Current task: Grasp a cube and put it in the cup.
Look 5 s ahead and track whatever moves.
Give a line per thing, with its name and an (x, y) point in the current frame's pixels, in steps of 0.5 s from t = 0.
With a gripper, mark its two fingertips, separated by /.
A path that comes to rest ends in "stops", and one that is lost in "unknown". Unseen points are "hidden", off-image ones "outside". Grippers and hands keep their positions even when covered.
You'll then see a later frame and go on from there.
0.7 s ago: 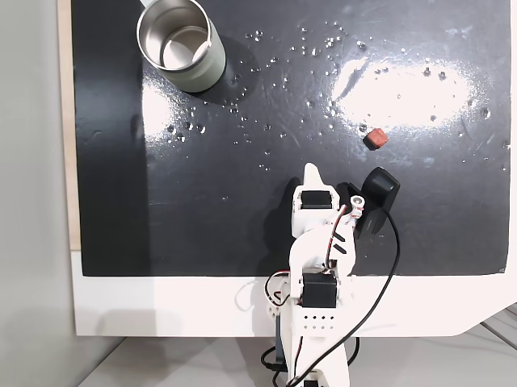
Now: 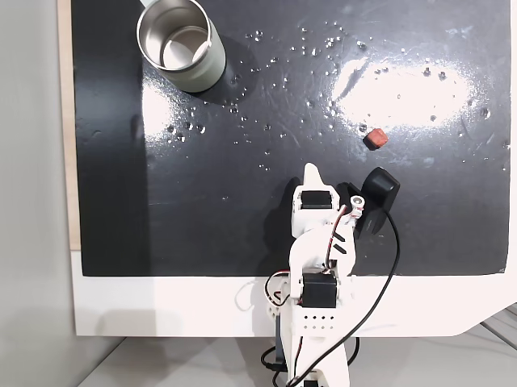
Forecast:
gripper: (315, 167)/(315, 167) (330, 153)/(330, 153) (376, 139)/(376, 139) (373, 143)/(373, 143) (379, 149)/(379, 149) (379, 152)/(406, 132) (379, 154)/(406, 134) (378, 148)/(404, 129) (375, 142)/(399, 123) (373, 143)/(380, 136) (372, 142)/(379, 136)

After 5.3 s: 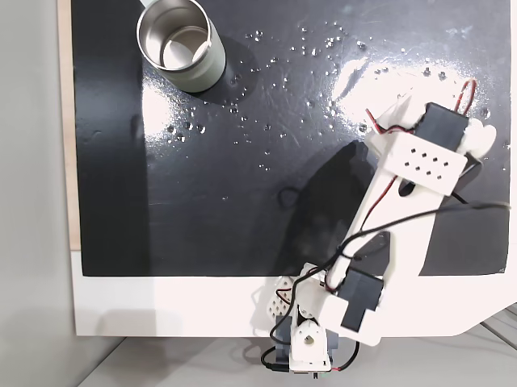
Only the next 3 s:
gripper: (380, 132)/(388, 125) (384, 122)/(393, 114) (326, 60)/(333, 49) (240, 22)/(241, 10) (154, 59)/(151, 48) (170, 46)/(167, 36) (187, 33)/(183, 4)

